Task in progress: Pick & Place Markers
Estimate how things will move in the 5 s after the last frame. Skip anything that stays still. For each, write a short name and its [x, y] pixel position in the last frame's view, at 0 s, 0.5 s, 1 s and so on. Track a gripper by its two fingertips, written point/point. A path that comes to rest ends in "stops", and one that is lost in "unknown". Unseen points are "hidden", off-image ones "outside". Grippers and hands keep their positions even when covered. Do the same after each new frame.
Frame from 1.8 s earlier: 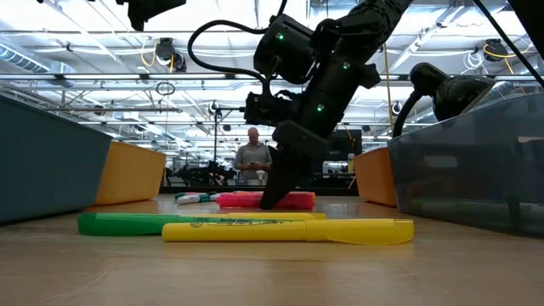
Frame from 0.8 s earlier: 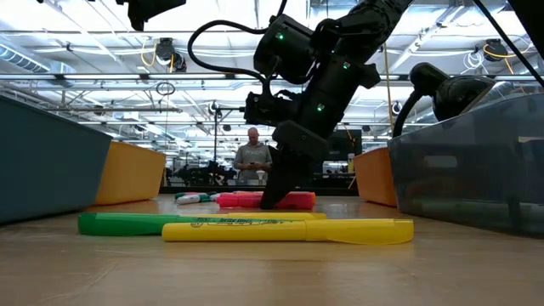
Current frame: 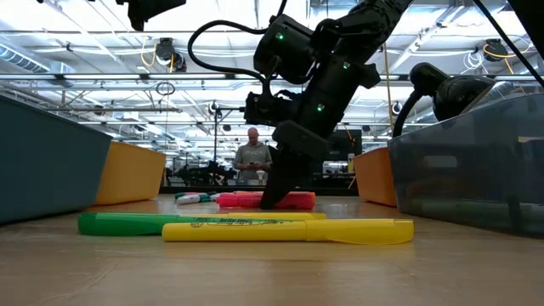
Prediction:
pink highlighter: [265, 201] [266, 201] [269, 187] [276, 146] [303, 114] [346, 96] [380, 107] [402, 133] [407, 140] stops
robot's right gripper: [268, 212]/[268, 210] [266, 208]/[267, 206] [258, 187]/[259, 186] [267, 145]/[267, 145] [290, 114]/[290, 116] [343, 90]/[344, 92] [379, 112]/[381, 113] [393, 134]/[396, 134] [396, 141]/[399, 140] stops

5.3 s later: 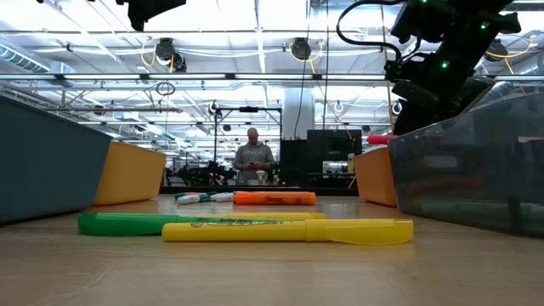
orange highlighter: [275, 198] [275, 198] [275, 198] [275, 198] [275, 198] [275, 198] [283, 199] [285, 199] stops
robot's right gripper: [396, 140]/[399, 140] [391, 139]/[398, 139] [359, 121]/[364, 123] [332, 84]/[332, 91] [289, 120]/[290, 119] [253, 173]/[255, 169] [268, 197]/[269, 191] [282, 211]/[284, 207] [290, 219]/[290, 214] stops

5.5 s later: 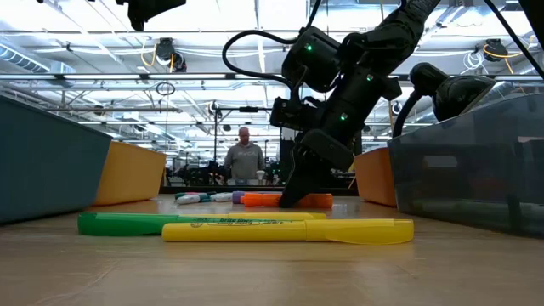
orange highlighter: [287, 201] [287, 200] [286, 200] [286, 200] [288, 195] [291, 184] [294, 173] [300, 143] [330, 113] [367, 93] [399, 116]
robot's right gripper: [291, 219]/[291, 217] [291, 219]/[291, 217] [292, 220]/[291, 218] [292, 220]/[290, 218] [292, 220]/[291, 218] [291, 218]/[290, 216] [282, 180]/[281, 179] [285, 142]/[282, 142] [319, 115]/[317, 115] [357, 87]/[358, 88] [388, 112]/[391, 113]

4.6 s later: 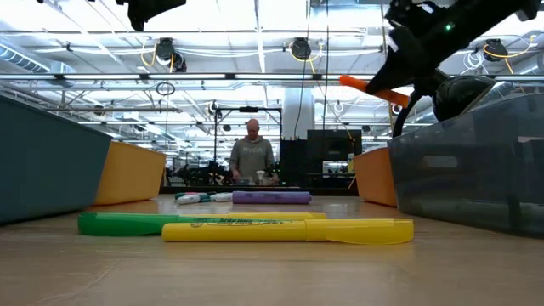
orange highlighter: [375, 90] [405, 123] [412, 142] [410, 146] [406, 147] hidden hidden hidden hidden hidden hidden
robot's right gripper: [365, 87]/[368, 88] [394, 121]/[397, 122] [403, 143]/[406, 143] [393, 146]/[396, 146] [393, 145]/[396, 146] [387, 142]/[392, 143] [379, 135]/[383, 137] [368, 122]/[371, 123] [365, 112]/[366, 113] [368, 109]/[363, 112] [344, 98]/[340, 102]

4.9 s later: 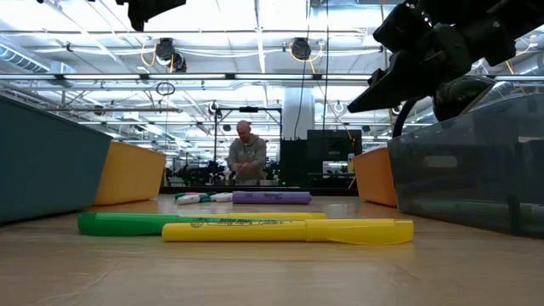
robot's right gripper: [349, 100]/[344, 104] [311, 120]/[312, 123] [258, 149]/[262, 147] [257, 195]/[261, 189] [257, 197]/[260, 190] [257, 194]/[260, 186] [254, 195]/[257, 186] [267, 206]/[270, 199] [272, 214]/[273, 208] [253, 205]/[255, 201] [260, 213]/[262, 208]

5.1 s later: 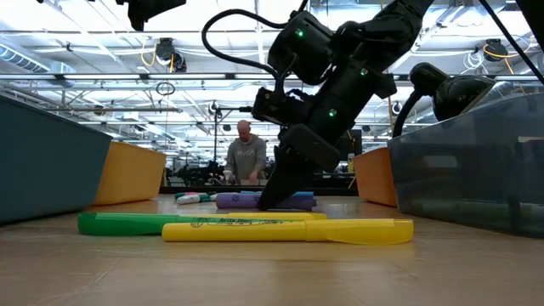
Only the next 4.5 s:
purple highlighter: [266, 201] [265, 201] [264, 201] [264, 201] [264, 201] [267, 198] [293, 162] [321, 123] [359, 106] [394, 98]
robot's right gripper: [260, 212]/[261, 208] [260, 212]/[260, 209] [251, 207]/[251, 205] [251, 207]/[251, 205] [251, 206]/[251, 204] [252, 201]/[252, 199] [252, 168]/[252, 167] [304, 121]/[304, 122] [344, 101]/[344, 100] [386, 97]/[389, 98]

